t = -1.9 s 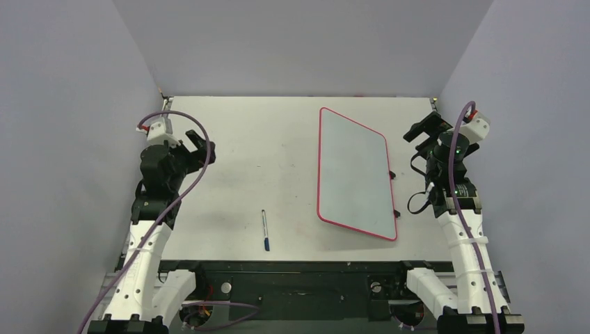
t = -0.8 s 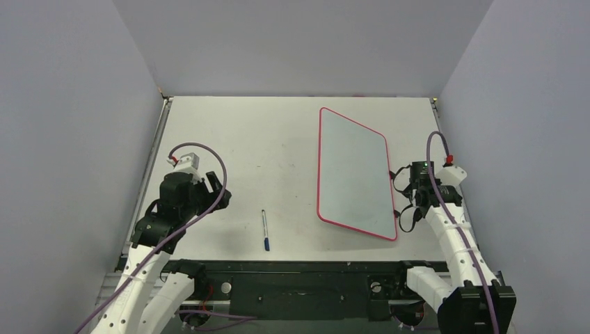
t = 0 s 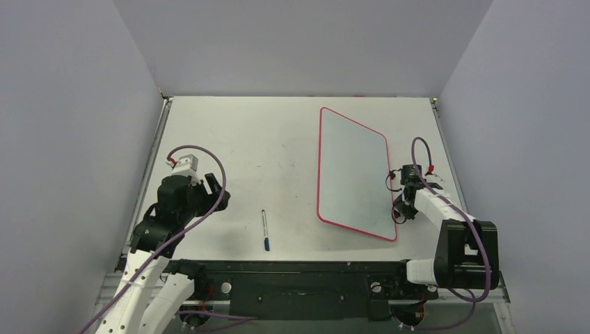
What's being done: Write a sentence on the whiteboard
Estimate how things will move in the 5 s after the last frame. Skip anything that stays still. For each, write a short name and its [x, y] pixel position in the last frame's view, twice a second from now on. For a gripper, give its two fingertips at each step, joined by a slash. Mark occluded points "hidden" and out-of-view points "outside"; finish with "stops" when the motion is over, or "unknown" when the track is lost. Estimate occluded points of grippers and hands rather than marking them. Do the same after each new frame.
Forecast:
red-framed whiteboard: [356, 174] [350, 173] [343, 163] [337, 152] [336, 146] stops
robot's left gripper: [208, 198]/[228, 194] [208, 198]/[228, 194] [208, 198]/[227, 193] [208, 197]/[227, 193] [208, 197]/[227, 193] [208, 198]/[227, 194] [216, 203]/[234, 200] [246, 228]/[268, 229] [255, 240]/[272, 240] [258, 246]/[268, 245] [264, 244]/[267, 243]
robot's right gripper: [401, 210]/[405, 214] [389, 209]/[392, 211] [372, 205]/[375, 207] [350, 198]/[353, 199] [337, 194]/[340, 196] [331, 196]/[336, 198] [322, 198]/[334, 200] [318, 196]/[343, 198] [324, 202]/[349, 202] [324, 204]/[350, 203] [325, 208]/[350, 205]

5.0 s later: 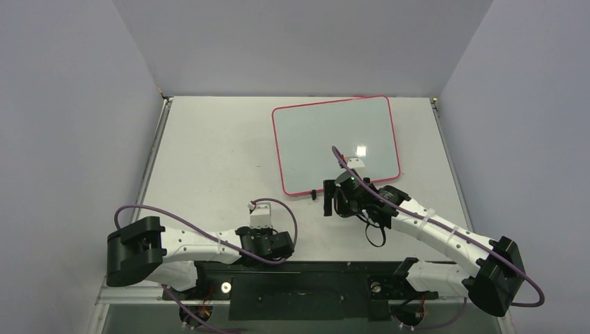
white marker pen: hidden [273, 222] [286, 224] [292, 221] [297, 218] [302, 213] [308, 201] [314, 195] [315, 185] [315, 183] [313, 191]
blue marker cap: hidden hidden [278, 237] [284, 232] [288, 227] [293, 222] [297, 209] [302, 203] [301, 198] stops
robot's left gripper: [264, 244]/[267, 243] [266, 242]/[269, 242] [275, 240]/[277, 241] [281, 237]/[283, 238] [288, 224]/[290, 226] [289, 224]/[291, 226] [286, 212]/[297, 221] [300, 206]/[306, 213] [303, 204]/[306, 207] [293, 194]/[295, 198] [296, 196]/[297, 201]
robot's right gripper: [325, 208]/[350, 205] [314, 211]/[339, 208] [290, 210]/[309, 206] [285, 211]/[301, 209] [284, 212]/[296, 211] [290, 213]/[292, 213] [300, 194]/[302, 194] [302, 189]/[304, 190] [302, 190]/[311, 190] [316, 188]/[324, 187] [314, 191]/[321, 189]

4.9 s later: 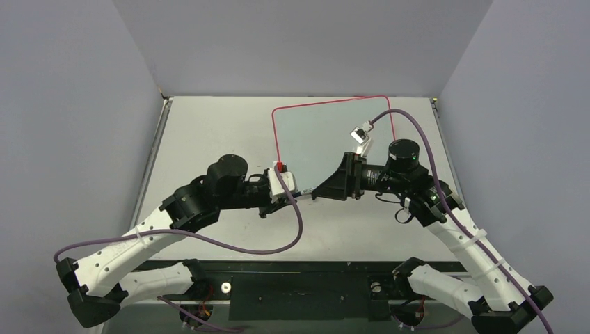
robot's right gripper: [314, 192]/[321, 190] [307, 198]/[314, 197] [307, 197]/[313, 196] [306, 193]/[315, 191] [308, 193]/[313, 192] [306, 195]/[311, 194] [306, 196]/[309, 195] [306, 196]/[308, 196] [309, 198]/[311, 198] stops

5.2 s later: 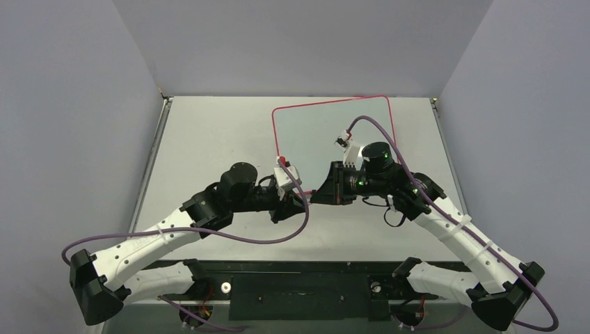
white marker pen: [320, 198] [322, 200] [325, 200] [330, 197] [336, 192] [345, 190] [348, 192] [350, 193] [352, 194] stops
blue marker cap: [304, 204] [306, 207] [308, 207] hidden hidden hidden hidden hidden hidden [246, 214] [246, 214]
robot's left gripper: [305, 203]/[307, 208] [306, 207]/[307, 211] [308, 206]/[309, 210] [294, 213]/[296, 216] [279, 204]/[281, 206] [245, 205]/[249, 205] [231, 216]/[235, 214] [226, 218]/[230, 216] [221, 220]/[231, 215] [220, 216]/[237, 209] [228, 195]/[253, 194]
robot's right gripper: [311, 200]/[313, 200] [313, 202]/[315, 202] [317, 202]/[319, 201] [328, 194]/[330, 194] [334, 190]/[337, 190] [340, 189]/[342, 189] [343, 191]/[346, 191] [345, 193]/[347, 193] [346, 194]/[348, 194] [348, 194]/[351, 194] [352, 195]/[354, 195]

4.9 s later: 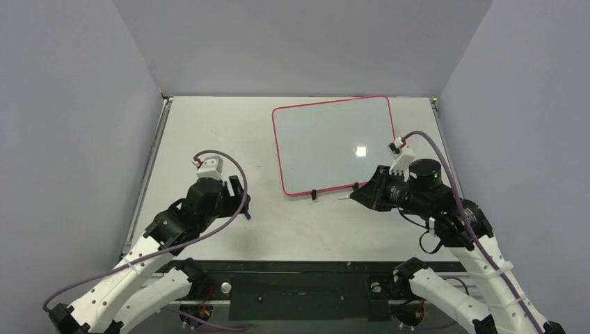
white marker pen: [356, 196] [359, 195] [357, 192] [352, 185] [346, 177] [336, 168] [322, 142] [313, 136] hidden hidden hidden
robot's left gripper: [227, 199]/[248, 196] [239, 165]/[263, 166] [264, 135]/[273, 133] [274, 136]/[280, 134] [279, 129]/[283, 128] [283, 129]/[285, 129] [282, 132]/[283, 132] [281, 136]/[282, 136] [284, 138]/[285, 139] [283, 142]/[284, 143] [282, 144]/[283, 145]
robot's right gripper: [351, 195]/[354, 195] [354, 193]/[356, 193] [351, 190]/[354, 191] [347, 182]/[350, 183] [337, 176]/[340, 176] [328, 167]/[331, 168] [314, 139]/[316, 140] [303, 134]/[307, 134] [297, 127]/[300, 126] [296, 127]/[299, 126] [293, 131]/[296, 131]

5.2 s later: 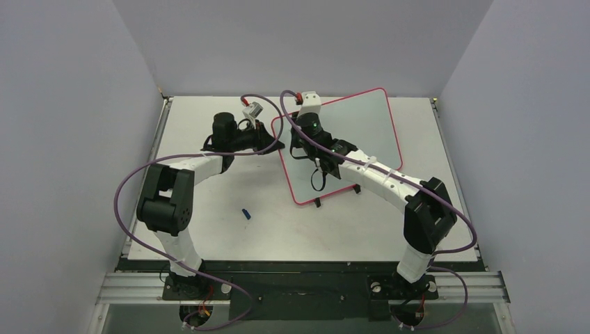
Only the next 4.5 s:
robot's right gripper: [292, 130]/[295, 130] [288, 135]/[292, 134] [294, 137]/[297, 137] [298, 141]/[301, 141] [293, 147]/[296, 147] [289, 144]/[293, 143] [305, 130]/[308, 130] [299, 131]/[302, 130] [297, 132]/[300, 131] [303, 128]/[306, 128]

